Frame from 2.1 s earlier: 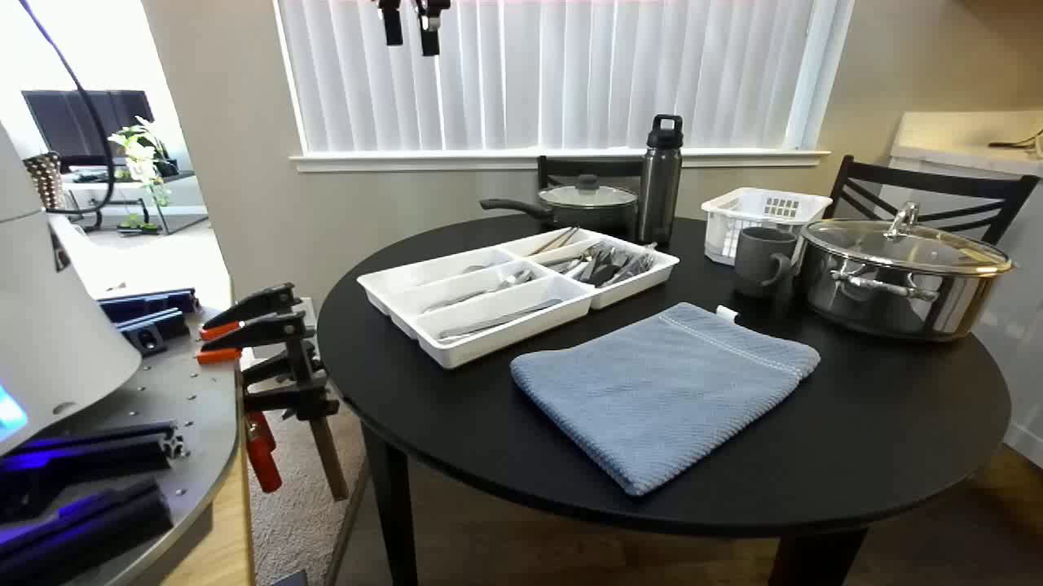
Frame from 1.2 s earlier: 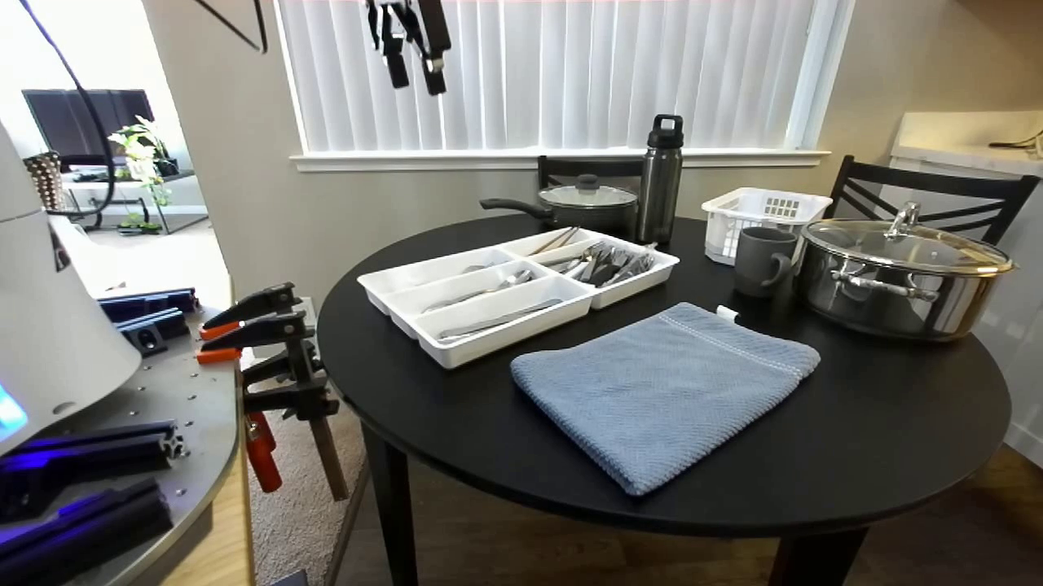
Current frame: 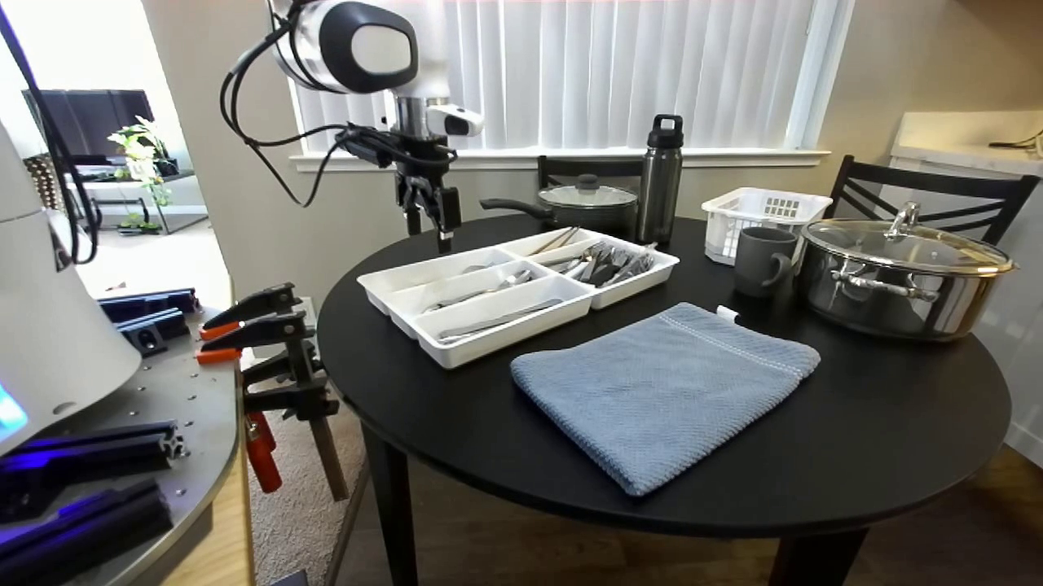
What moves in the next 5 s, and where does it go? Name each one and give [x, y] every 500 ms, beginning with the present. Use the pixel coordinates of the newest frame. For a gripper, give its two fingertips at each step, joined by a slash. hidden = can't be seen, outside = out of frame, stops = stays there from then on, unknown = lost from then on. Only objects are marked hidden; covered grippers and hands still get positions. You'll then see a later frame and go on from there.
silver fork: [461, 273] [461, 273] [461, 273] [461, 273] [461, 273] [460, 273] [459, 265] [453, 249] [440, 259] [440, 275] [451, 278]
silver fork: [458, 277] [458, 277] [458, 277] [458, 277] [458, 277] [457, 276] [458, 266] [452, 249] [439, 260] [440, 278] [451, 280]
gripper: [443, 252]/[416, 236] [444, 268]/[418, 251] [445, 278]/[425, 264] [448, 288]/[431, 275] [459, 286]/[446, 274] [459, 287]/[454, 283] [463, 278]/[460, 276] [464, 244]/[461, 243] [441, 269]/[438, 267] [441, 284]/[439, 282] [459, 285]/[456, 283]

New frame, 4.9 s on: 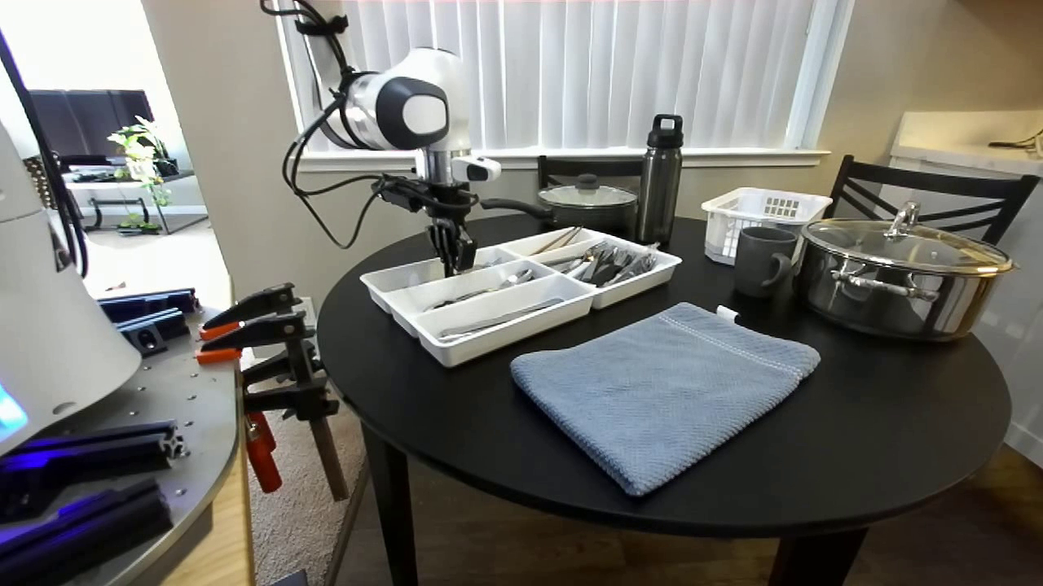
silver fork: [450, 278] [455, 277] [456, 275] [458, 257] [452, 236] [443, 258] [443, 269] [447, 273] stops
silver fork: [450, 280] [455, 278] [456, 277] [456, 259] [450, 238] [441, 260] [441, 271] [447, 274] stops
gripper: [455, 285]/[452, 283] [462, 284]/[459, 282] [460, 285]/[458, 284] [463, 268]/[461, 267] [459, 237]/[457, 236] [449, 262]/[447, 261] [448, 274]/[446, 273] [455, 277]/[453, 276] [455, 286]/[448, 281] [452, 283]/[451, 282] [458, 272]/[455, 271]

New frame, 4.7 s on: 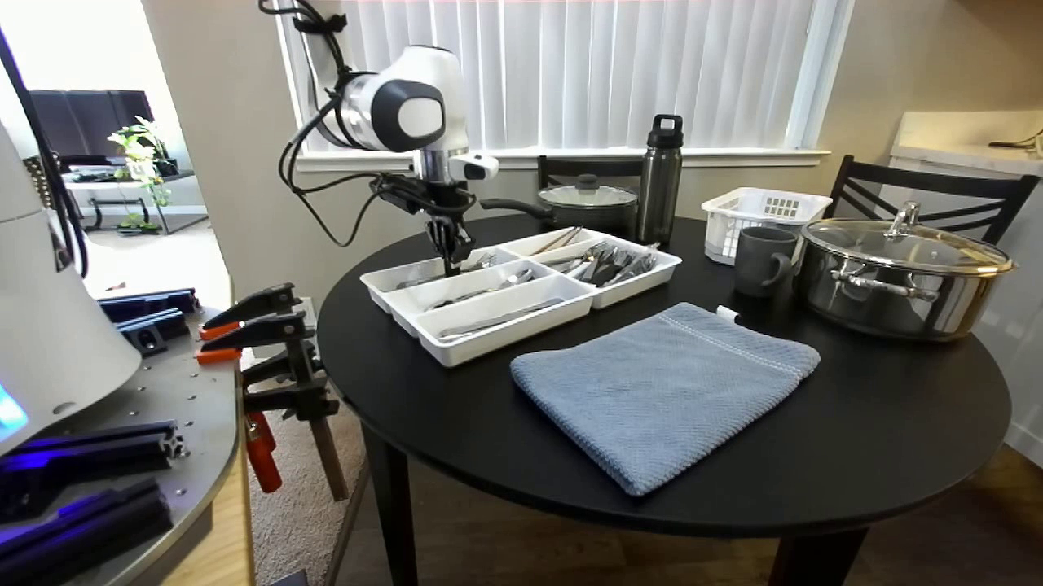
gripper: [454, 279]/[452, 278] [457, 270]/[457, 270] [461, 274]/[454, 269] [461, 286]/[446, 275] [456, 285]/[453, 284] [459, 277]/[458, 276] [461, 253]/[459, 252] [456, 272]/[446, 265] [464, 275]/[443, 261] [460, 275]/[444, 264] [455, 281]/[451, 279]

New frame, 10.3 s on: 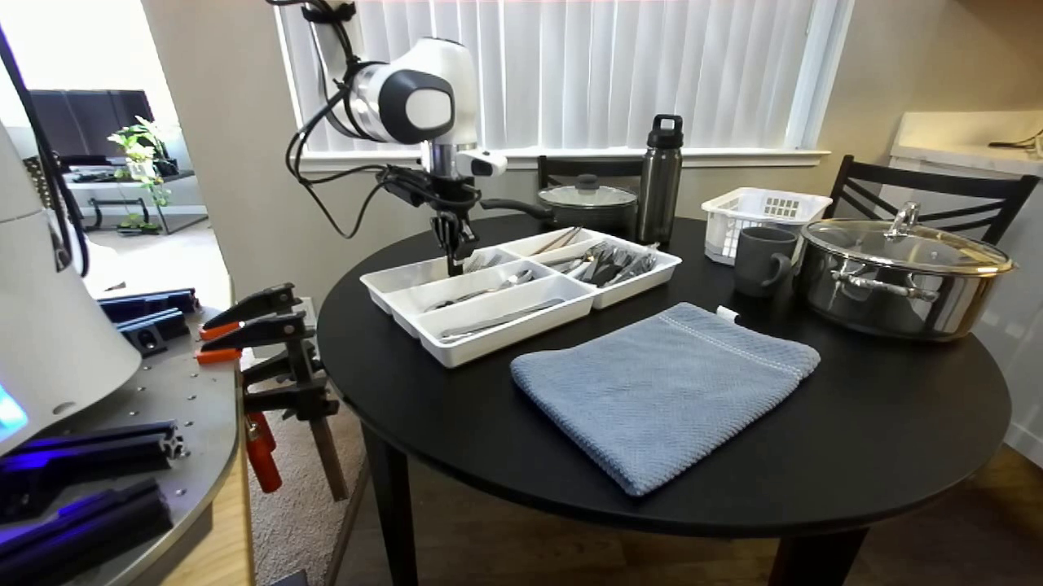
silver fork: [460, 272] [460, 269] [462, 237] [498, 260] [545, 304] [577, 334] stops
gripper: [457, 276]/[456, 275] [460, 270]/[458, 269] [461, 239]/[459, 238] [497, 220]/[496, 219] [587, 247]/[585, 246] [619, 305]/[616, 303] [582, 309]/[566, 302] [559, 314]/[552, 311] [553, 313]/[549, 311] [578, 328]/[550, 318] [586, 337]/[553, 326]

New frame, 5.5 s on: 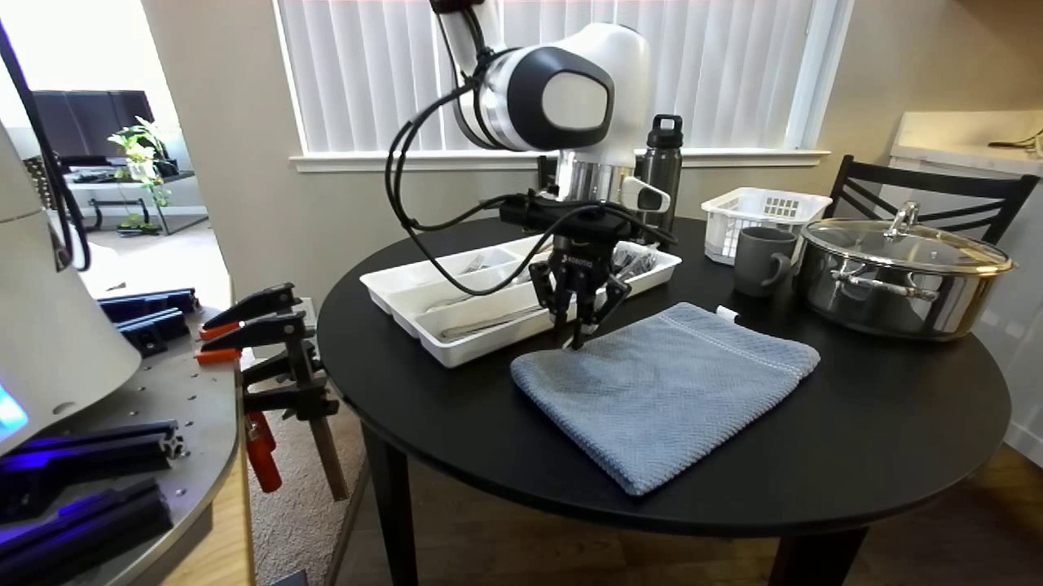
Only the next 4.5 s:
silver fork: [577, 334] [580, 334] [582, 335] [589, 323] [598, 301] [609, 295] [632, 314] [650, 336] stops
gripper: [577, 348]/[558, 341] [587, 347]/[566, 340] [579, 344]/[575, 343] [583, 337]/[579, 336] [595, 303]/[592, 302] [607, 297]/[604, 295] [625, 319]/[622, 318] [655, 348]/[651, 346] [651, 351]/[647, 349] [644, 348]/[641, 346]

